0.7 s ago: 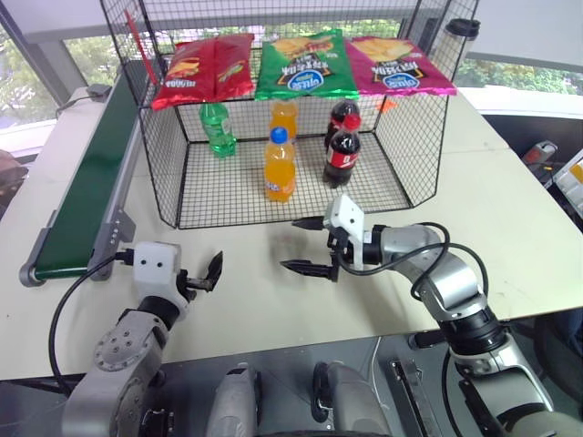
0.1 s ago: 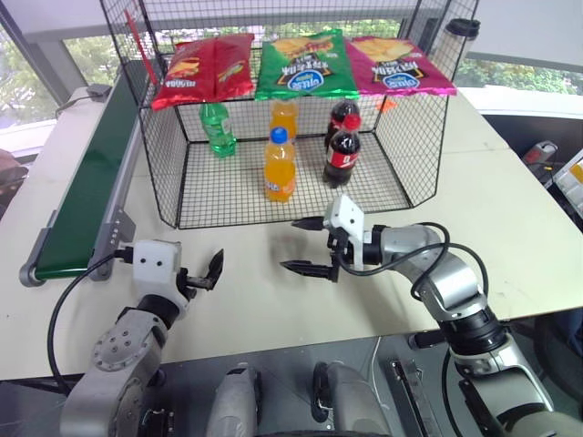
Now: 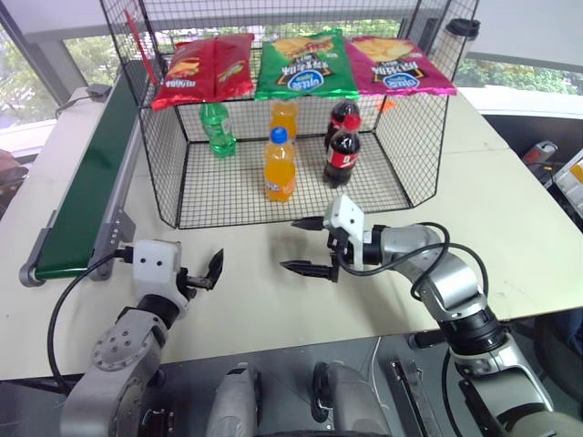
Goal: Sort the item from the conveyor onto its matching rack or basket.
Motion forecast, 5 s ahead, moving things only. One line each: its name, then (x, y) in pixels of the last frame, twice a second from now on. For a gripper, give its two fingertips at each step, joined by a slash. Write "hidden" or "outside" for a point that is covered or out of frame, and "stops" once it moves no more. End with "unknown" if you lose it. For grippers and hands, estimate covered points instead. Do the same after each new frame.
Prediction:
green soda bottle with yellow cap: hidden hidden hidden (112, 82) (99, 106) (86, 129) (68, 163) (52, 199) (42, 206) (85, 182) (180, 178)
left gripper: (162, 250)/(223, 248) (163, 250)/(224, 247) (164, 249)/(225, 247) (155, 247)/(216, 245) (108, 241)/(172, 236) (62, 235)/(129, 227) (31, 231)/(99, 223) (27, 224)/(86, 216) (30, 204)/(77, 196) (74, 182)/(122, 175) (170, 183)/(212, 181)
right gripper: (291, 223)/(280, 263) (288, 220)/(277, 263) (285, 217)/(274, 262) (280, 214)/(272, 261) (278, 217)/(272, 267) (276, 221)/(273, 273) (276, 225)/(274, 275) (278, 225)/(274, 272) (281, 227)/(277, 272) (288, 223)/(280, 266) (298, 218)/(285, 256)

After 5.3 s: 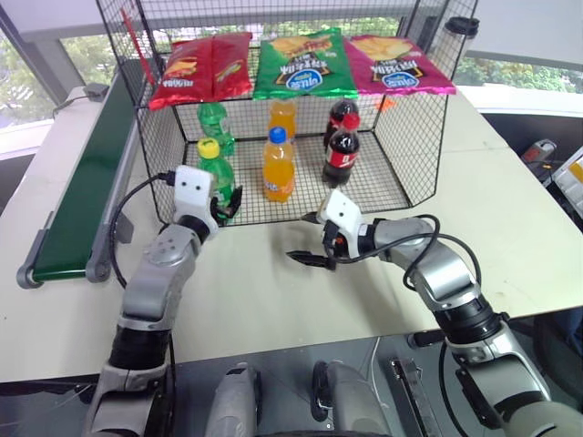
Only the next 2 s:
left gripper: (204, 188)/(241, 187) (205, 185)/(241, 183) (192, 183)/(242, 180) (177, 182)/(229, 178) (170, 214)/(226, 211)

